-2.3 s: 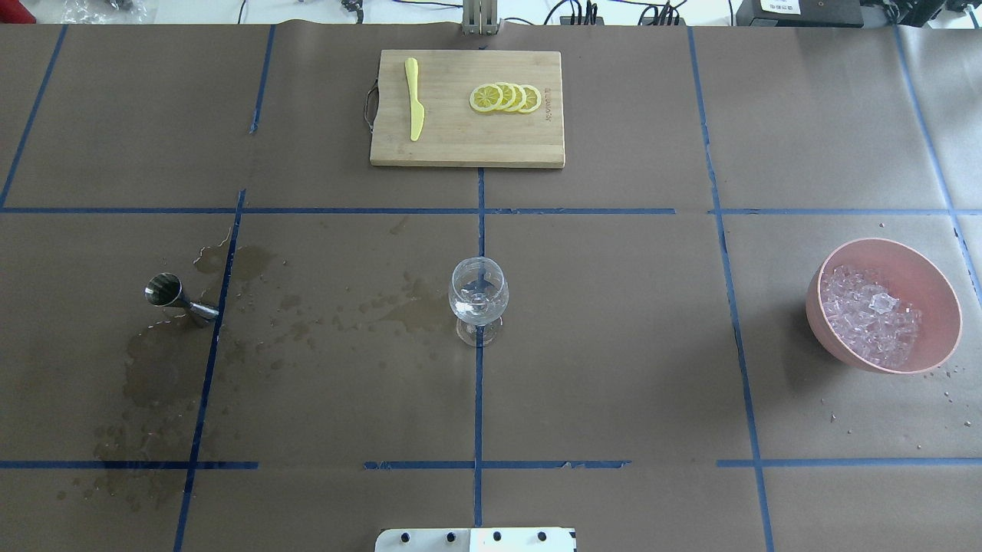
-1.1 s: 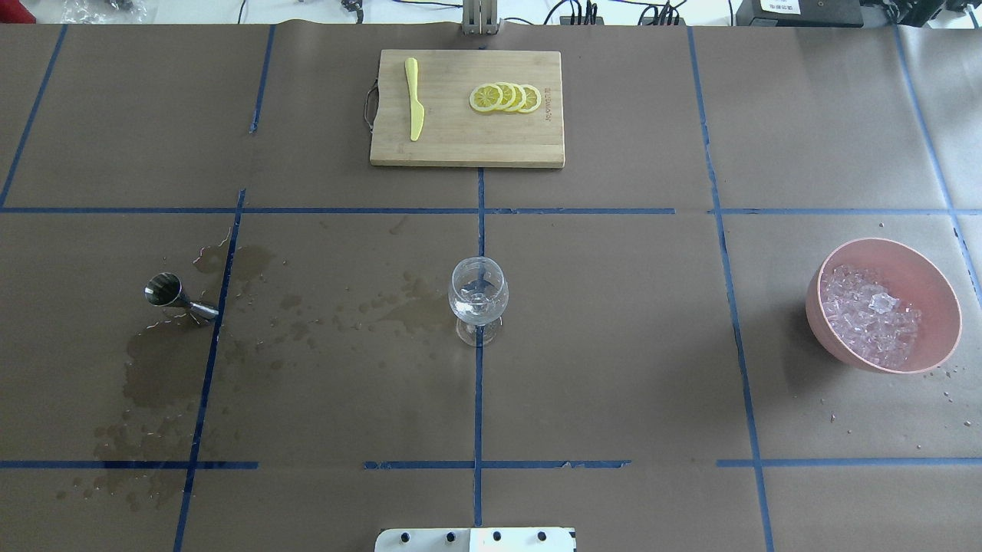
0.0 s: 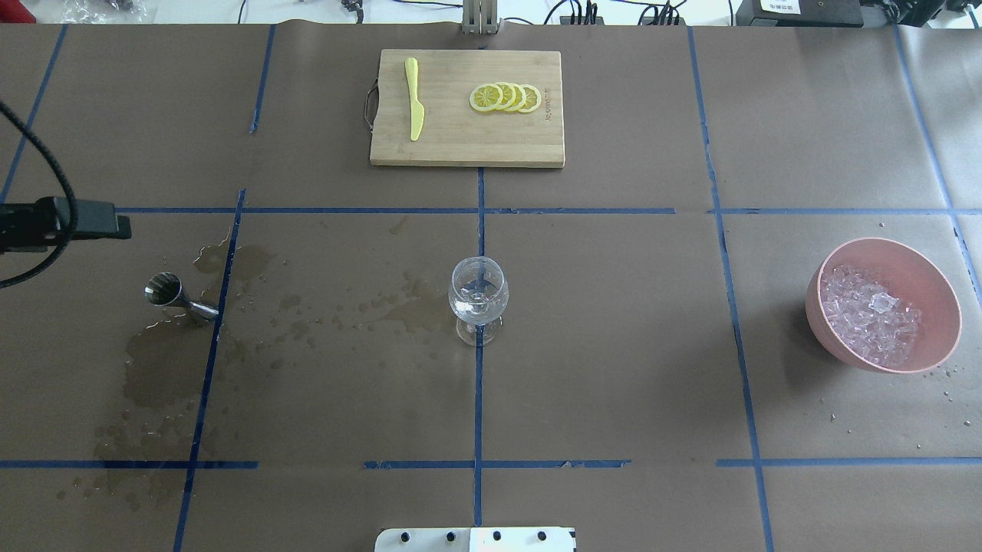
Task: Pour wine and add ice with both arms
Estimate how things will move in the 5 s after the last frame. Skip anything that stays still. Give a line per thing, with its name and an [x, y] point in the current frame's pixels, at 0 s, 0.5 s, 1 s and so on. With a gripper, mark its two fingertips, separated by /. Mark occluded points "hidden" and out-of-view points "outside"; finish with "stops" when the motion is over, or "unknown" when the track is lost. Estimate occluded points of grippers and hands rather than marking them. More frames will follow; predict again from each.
robot's left gripper: [47, 239]/[126, 228] [11, 295]/[84, 284] [68, 370]/[139, 352] [116, 387]/[181, 372] [147, 366]/[209, 357] [159, 359]/[217, 351] [138, 327]/[196, 317] [142, 306]/[199, 293] [153, 300]/[206, 288] [165, 296]/[201, 288] [180, 288]/[195, 285]
robot's right gripper: outside outside outside outside outside [961, 150]/outside [941, 148]/outside [933, 149]/outside stops

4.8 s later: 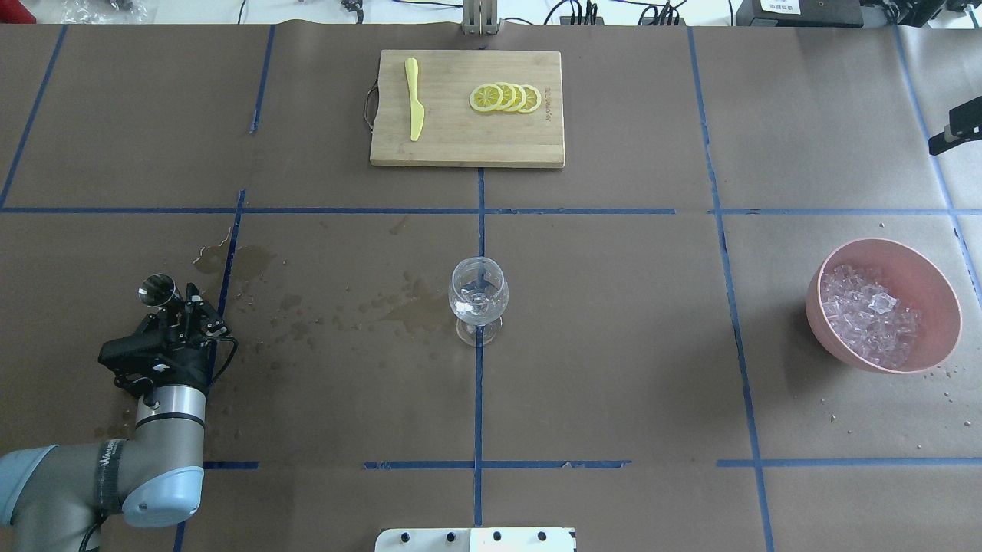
steel jigger: [173, 299] [180, 277] [186, 254] [201, 232] [223, 209] [264, 190] [338, 185] [391, 187] [414, 185] [408, 180] [413, 195]
robot's left gripper: [176, 291]/[193, 287] [184, 279]/[198, 276] [192, 255]/[207, 252] [197, 238]/[213, 236] [221, 217]/[238, 216] [275, 201]/[293, 202] [350, 199]/[368, 203] [396, 198]/[414, 203] [414, 196]/[432, 202] [402, 187]/[420, 195] [392, 187]/[408, 196]
robot's right gripper: [933, 149]/outside [933, 150]/outside [934, 151]/outside [917, 171]/[980, 182] [897, 206]/[960, 213] [882, 231]/[944, 238] [886, 241]/[948, 248] stops

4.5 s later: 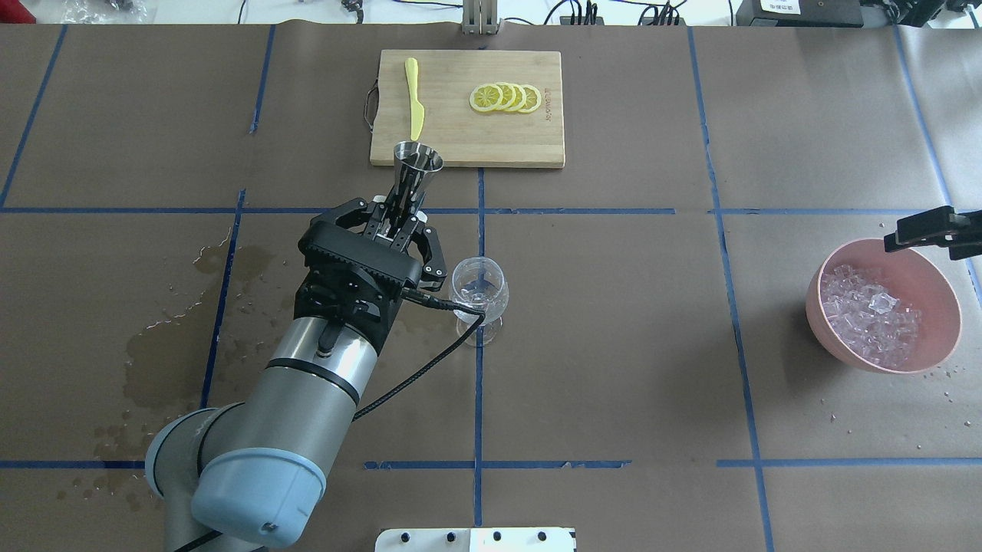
steel jigger: [408, 179] [413, 195] [418, 211] [422, 225] [423, 237] [421, 239] [420, 247] [419, 258] stops
robot's left gripper: [402, 187]/[419, 195] [392, 188]/[408, 197] [403, 206]/[417, 216] [409, 219]/[422, 230] [410, 224]/[421, 236] [405, 222]/[414, 234] [408, 232]/[416, 244] [412, 244]/[419, 255] stops

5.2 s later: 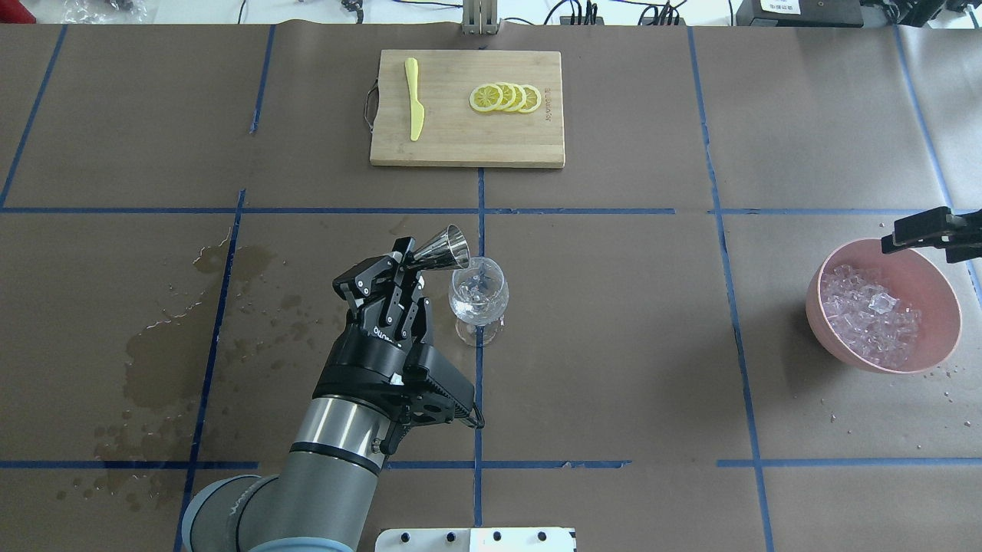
steel jigger: [424, 258] [416, 240] [385, 233] [333, 233] [232, 248] [138, 264] [99, 267] stops
robot's left gripper: [409, 239]/[418, 251] [400, 229]/[415, 240] [378, 220]/[395, 229] [339, 230]/[356, 238] [235, 251]/[251, 258] [133, 266]/[150, 272] [112, 266]/[129, 272] stops
robot's right gripper: [886, 247]/[946, 255] [885, 246]/[945, 254] [882, 244]/[943, 252] [881, 244]/[941, 252] [880, 245]/[941, 253] [878, 247]/[939, 255] [873, 268]/[935, 274] [856, 289]/[915, 294] [860, 301]/[917, 307] [873, 306]/[898, 309] [875, 302]/[891, 304]

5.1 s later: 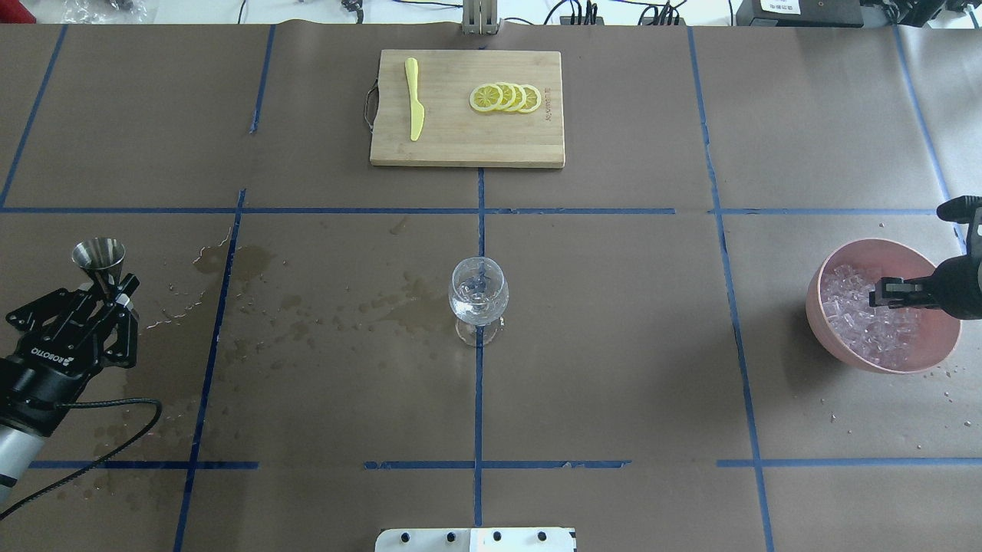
steel jigger: [104, 270] [107, 273] [116, 280] [145, 296] [165, 297] [177, 296] stops
clear ice cube: [876, 294] [854, 270] [799, 245] [745, 226] [713, 219] [689, 217] [679, 223] [672, 229] stops
robot's left gripper: [119, 270]/[135, 276] [120, 272]/[136, 278] [128, 283]/[143, 288] [160, 299]/[173, 302] [191, 302]/[204, 304] [186, 298]/[199, 300] [182, 292]/[195, 294] stops
robot's right gripper: [874, 300]/[889, 301] [854, 279]/[869, 280] [790, 252]/[804, 255] [738, 234]/[751, 240] [696, 223]/[709, 230] [681, 226]/[694, 234] [671, 234]/[684, 241] [666, 237]/[680, 244] stops

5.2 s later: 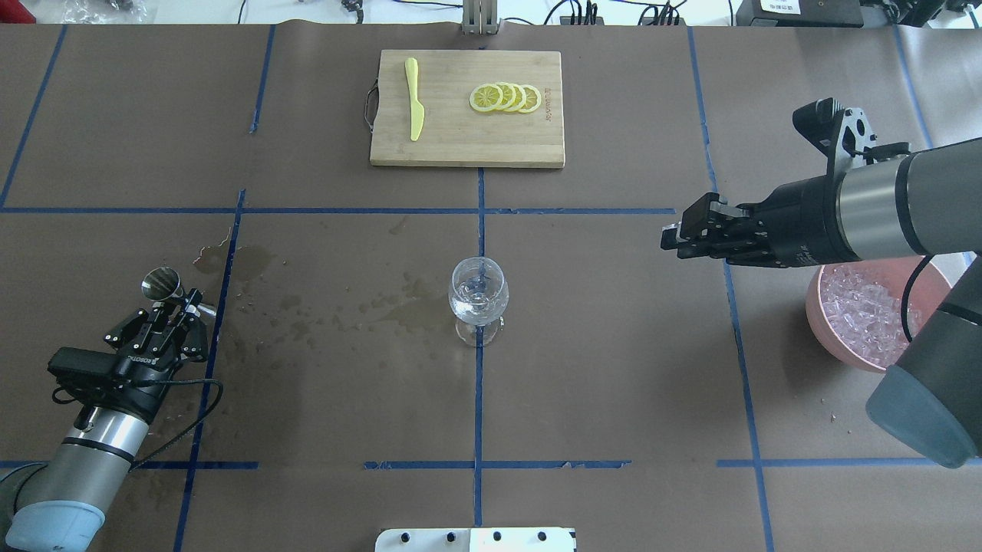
clear ice cube: [669, 233] [669, 234] [669, 235] [667, 236] [663, 239] [652, 244] [636, 251] [576, 270] [501, 293] [486, 286] [472, 280]
robot's left gripper: [181, 290]/[198, 292] [181, 290]/[199, 293] [178, 290]/[201, 294] [165, 293]/[211, 299] [161, 296]/[216, 307] [142, 308]/[196, 324] [156, 332]/[207, 353] [138, 340]/[190, 363] [98, 335]/[153, 353] [90, 333]/[146, 350] [89, 332]/[145, 349]
robot's right gripper: [663, 241]/[676, 248] [662, 242]/[676, 249] [662, 242]/[675, 249] [661, 244]/[674, 251] [657, 247]/[671, 254] [654, 249]/[667, 255] [638, 257]/[652, 264] [577, 272]/[592, 278] [497, 306]/[514, 311] [474, 308]/[492, 313] [468, 296]/[485, 301]

